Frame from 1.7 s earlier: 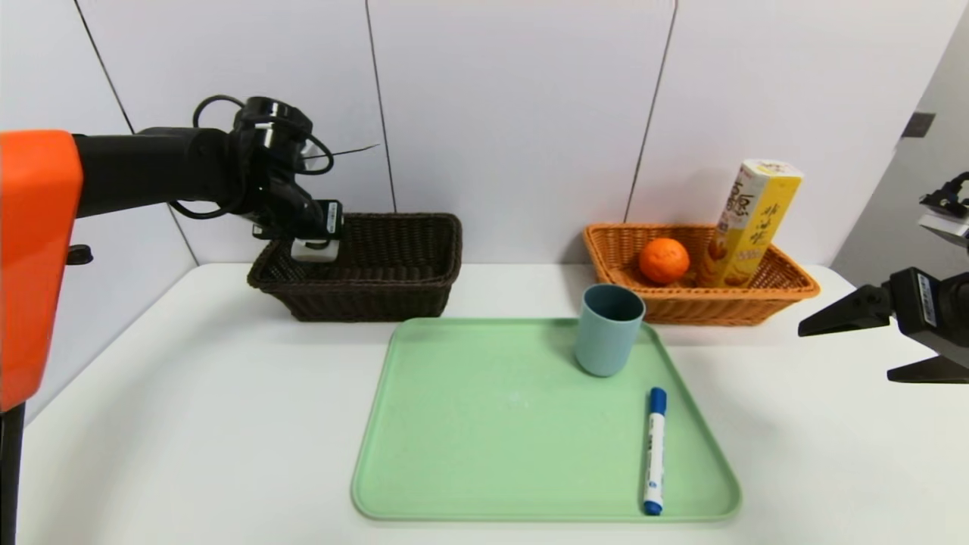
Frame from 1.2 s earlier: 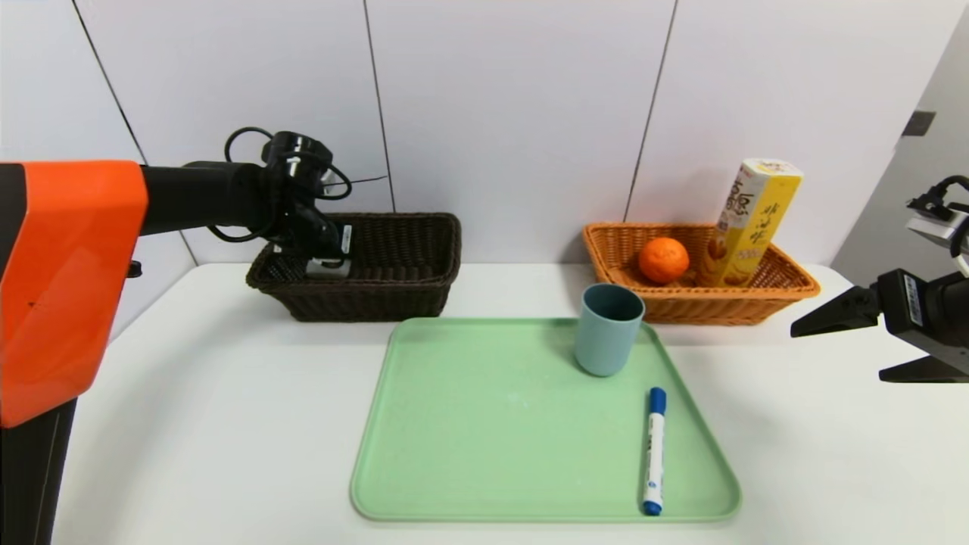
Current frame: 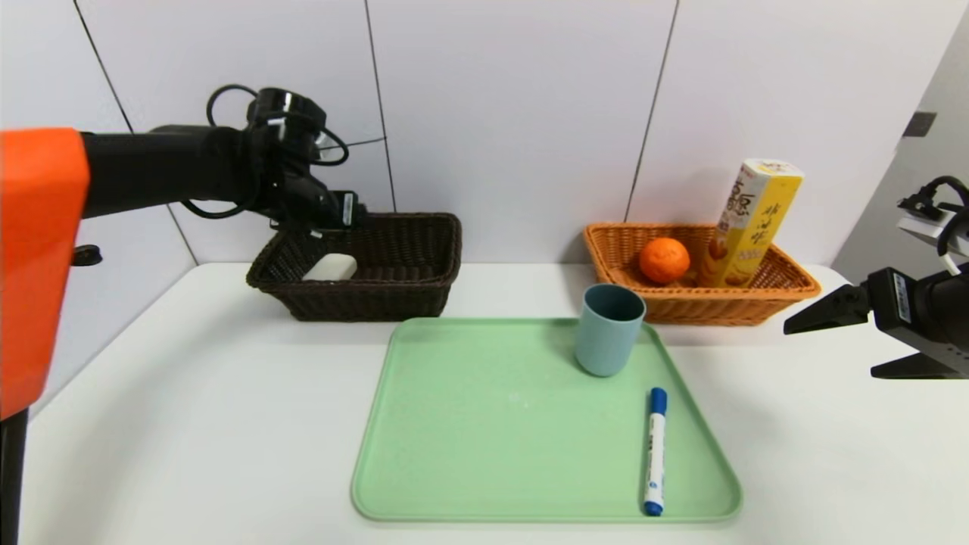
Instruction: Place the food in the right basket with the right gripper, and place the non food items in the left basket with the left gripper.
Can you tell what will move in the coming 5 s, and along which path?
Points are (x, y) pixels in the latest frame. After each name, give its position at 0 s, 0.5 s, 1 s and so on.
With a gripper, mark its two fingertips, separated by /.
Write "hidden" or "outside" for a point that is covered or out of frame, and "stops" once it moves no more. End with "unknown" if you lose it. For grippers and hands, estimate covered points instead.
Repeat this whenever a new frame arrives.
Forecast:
left gripper: (298, 218)/(366, 213) (435, 281)/(529, 281) (557, 342)/(673, 346) (587, 390)/(694, 398) (614, 432)/(710, 444) (619, 439)/(700, 448) (624, 447)/(689, 453) (631, 447)/(681, 452) (638, 448)/(673, 451) (646, 447)/(667, 449) (661, 432)/(685, 434)
right gripper: (783, 329)/(871, 372) (782, 330)/(869, 374) (781, 332)/(868, 377) (781, 339)/(868, 385) (781, 345)/(869, 392) (780, 346)/(867, 392) (778, 347)/(866, 392) (780, 348)/(868, 394) stops

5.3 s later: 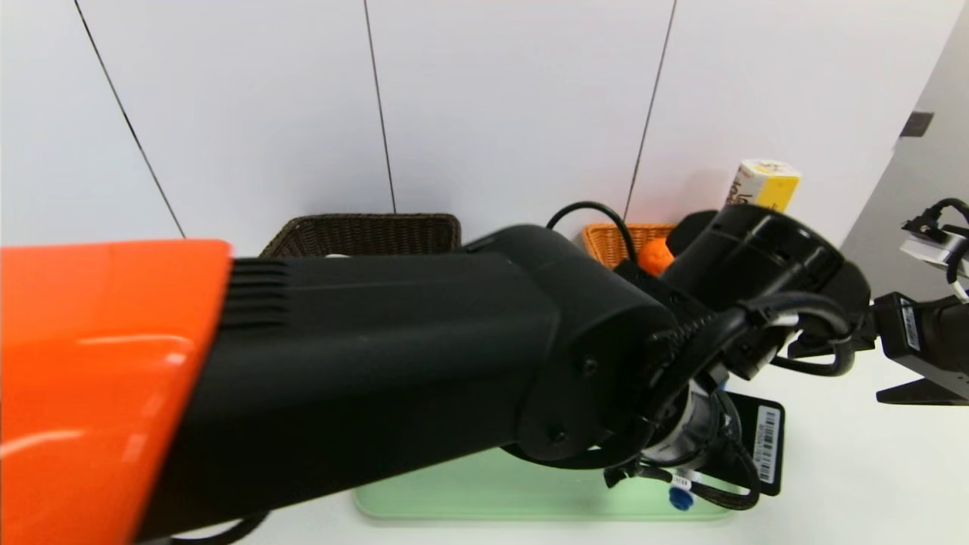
blue and white marker: (681, 430) (632, 271) (450, 183) (392, 233) (381, 255) (379, 261) (380, 268) (389, 278) hidden hidden hidden
left gripper: (669, 424)/(695, 427) (620, 261)/(645, 262) (442, 179)/(460, 180) (384, 230)/(401, 231) (374, 252)/(390, 254) (371, 258)/(388, 260) (365, 260)/(395, 260) (338, 241)/(401, 235) (385, 237)/(463, 241) (443, 263)/(534, 276) (482, 300)/(574, 322)
right gripper: (787, 351)/(877, 397) (789, 353)/(877, 397) (784, 333)/(869, 375) (781, 333)/(866, 375) (782, 333)/(867, 376) (786, 336)/(870, 378) (792, 336)/(878, 378) (796, 340)/(882, 383) (800, 338)/(885, 380) (797, 318)/(878, 358) (786, 296)/(846, 320)

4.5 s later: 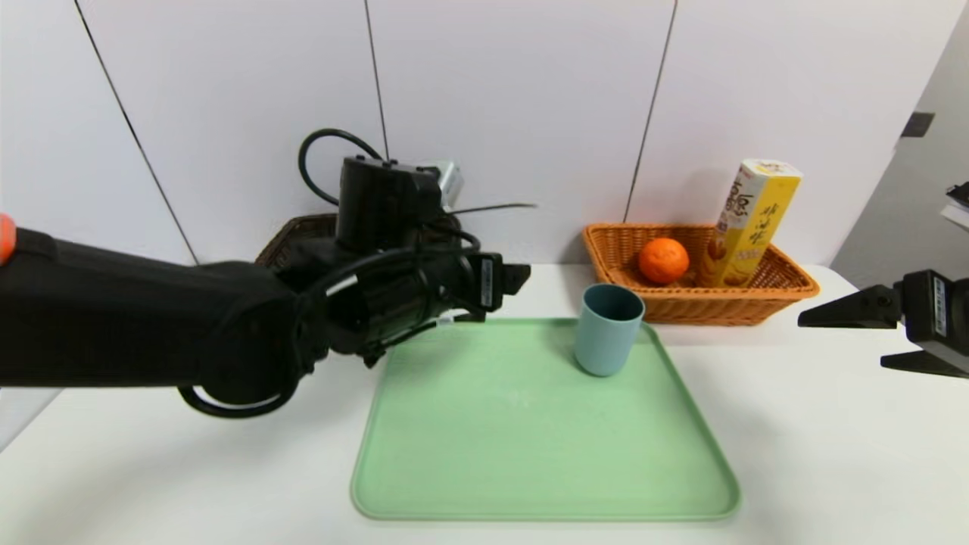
left gripper: (441, 260)/(531, 272) (480, 297)/(571, 319) (519, 334)/(611, 365) (537, 339)/(626, 369) (548, 333)/(635, 361) (558, 326)/(644, 352) (568, 322)/(652, 347) (574, 321)/(657, 345) (576, 320)/(655, 342) (579, 319)/(647, 336) (578, 312)/(640, 328)
right gripper: (798, 319)/(880, 360) (787, 297)/(848, 323) (775, 275)/(816, 285) (769, 285)/(807, 293) (768, 290)/(806, 299) (767, 293)/(805, 302) (766, 298)/(804, 307) (766, 301)/(804, 310) (767, 306)/(805, 315) (769, 312)/(807, 322) (771, 317)/(809, 327)

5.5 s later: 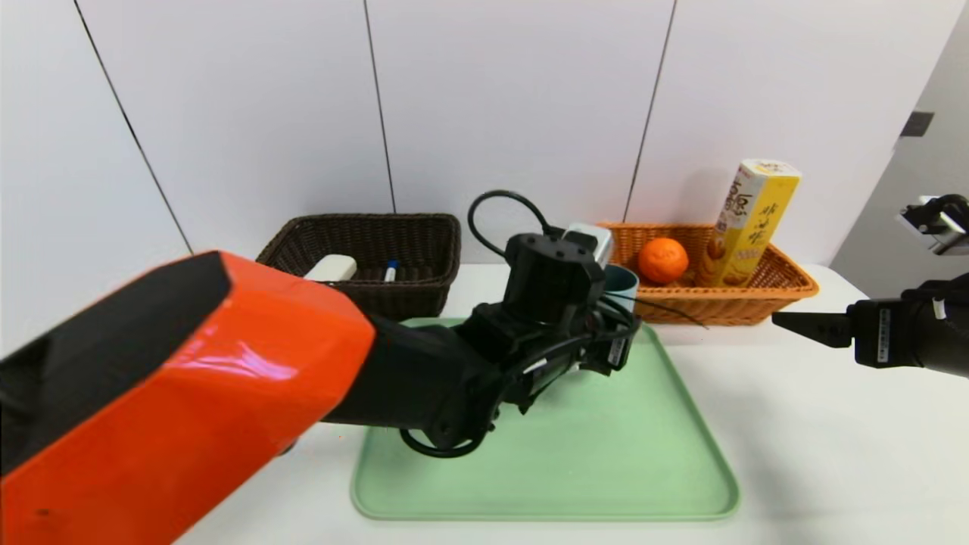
teal cup: (603, 307) (514, 274) (426, 240) (344, 210) (351, 232) (357, 253) stops
left gripper: (574, 300)/(636, 316) (488, 266)/(548, 278) (401, 233)/(459, 239) (321, 203)/(377, 204) (327, 225)/(381, 226) (331, 244)/(385, 246) (315, 230)/(389, 230) (231, 198)/(283, 198) (157, 170)/(191, 171) outside outside
right gripper: (772, 318)/(809, 327) (773, 316)/(809, 325) (773, 314)/(810, 323) (774, 312)/(810, 321) (776, 309)/(812, 319) (778, 307)/(815, 318) (778, 307)/(815, 318) (812, 325)/(849, 339) (842, 341)/(878, 357) outside outside

